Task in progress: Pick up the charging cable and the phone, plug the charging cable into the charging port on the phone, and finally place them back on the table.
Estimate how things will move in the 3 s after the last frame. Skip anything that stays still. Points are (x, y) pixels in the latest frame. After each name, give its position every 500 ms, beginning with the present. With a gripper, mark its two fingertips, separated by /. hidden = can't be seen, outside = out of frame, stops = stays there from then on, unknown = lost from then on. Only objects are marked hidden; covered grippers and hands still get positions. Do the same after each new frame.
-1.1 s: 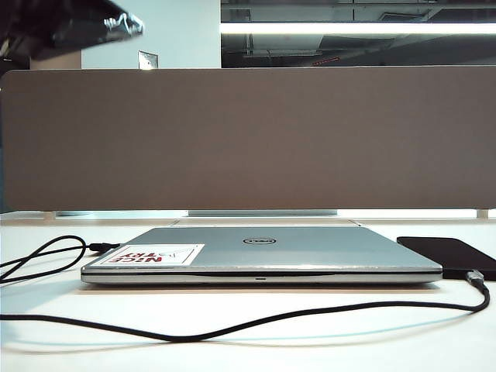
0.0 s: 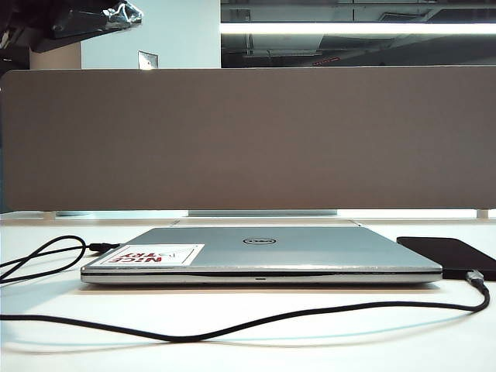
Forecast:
robot's left gripper: (135, 17)/(138, 14) (135, 17)/(138, 14) (135, 17)/(138, 14) outside outside outside outside

